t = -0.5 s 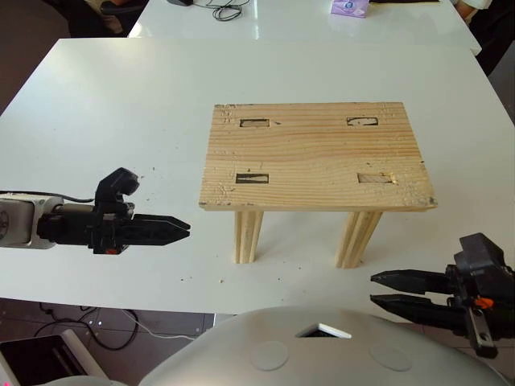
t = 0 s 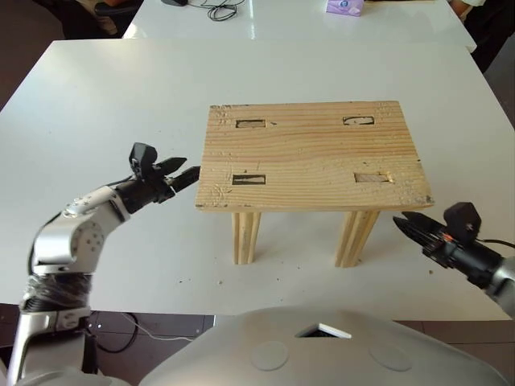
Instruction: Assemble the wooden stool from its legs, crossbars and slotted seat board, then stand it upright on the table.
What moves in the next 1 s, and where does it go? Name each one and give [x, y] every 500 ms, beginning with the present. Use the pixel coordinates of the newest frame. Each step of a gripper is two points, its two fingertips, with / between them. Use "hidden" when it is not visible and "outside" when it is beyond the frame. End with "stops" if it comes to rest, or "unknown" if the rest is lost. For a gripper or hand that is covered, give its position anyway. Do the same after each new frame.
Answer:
left gripper: [187, 158]/[201, 166] [166, 148]/[193, 150] [191, 138]/[216, 140]
right gripper: [402, 212]/[393, 217] [418, 151]/[394, 153] [398, 143]/[373, 144]

